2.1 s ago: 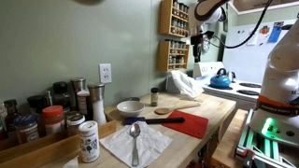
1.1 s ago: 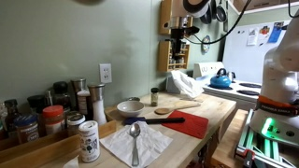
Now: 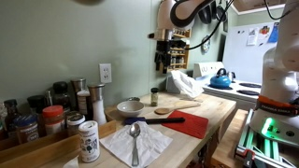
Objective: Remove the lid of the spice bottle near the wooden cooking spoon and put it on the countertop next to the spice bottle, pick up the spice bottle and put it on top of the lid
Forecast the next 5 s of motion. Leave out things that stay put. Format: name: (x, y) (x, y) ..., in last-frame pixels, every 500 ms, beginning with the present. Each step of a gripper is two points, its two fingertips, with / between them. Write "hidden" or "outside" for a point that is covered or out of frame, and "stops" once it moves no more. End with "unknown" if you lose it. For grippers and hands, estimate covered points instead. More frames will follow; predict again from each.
gripper: (158, 70)/(164, 73) (154, 80)/(161, 83) (151, 84)/(158, 87) (150, 87)/(157, 91) (151, 88)/(157, 92) stops

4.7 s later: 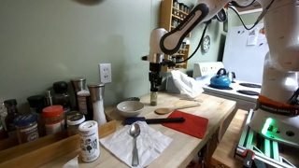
black bottle lid: (154, 90) (154, 89) (154, 86) (160, 87) (166, 91) (167, 95) (166, 99) (165, 103) stops
gripper: (152, 88)/(156, 91) (152, 88)/(156, 90) (152, 85)/(156, 87) (156, 82)/(160, 85) (166, 90)/(169, 92) (166, 94)/(168, 96) (164, 97)/(167, 100) (163, 95)/(167, 100) (158, 88)/(161, 93) (153, 87)/(156, 91) (152, 90)/(156, 94)

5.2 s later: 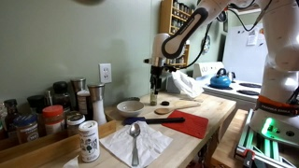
glass spice bottle: (153, 97) (153, 97) (154, 97) (161, 95) (168, 93) (166, 94) stops
gripper: (152, 90)/(156, 94) (152, 93)/(154, 96) (152, 92)/(155, 95) (159, 86)/(161, 88) (166, 89)/(168, 91) (165, 90)/(166, 92) stops

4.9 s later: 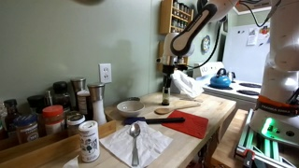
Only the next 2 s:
gripper: (165, 91)/(166, 93) (165, 91)/(166, 93) (165, 91)/(166, 93) (164, 88)/(166, 92) (167, 81)/(168, 83)

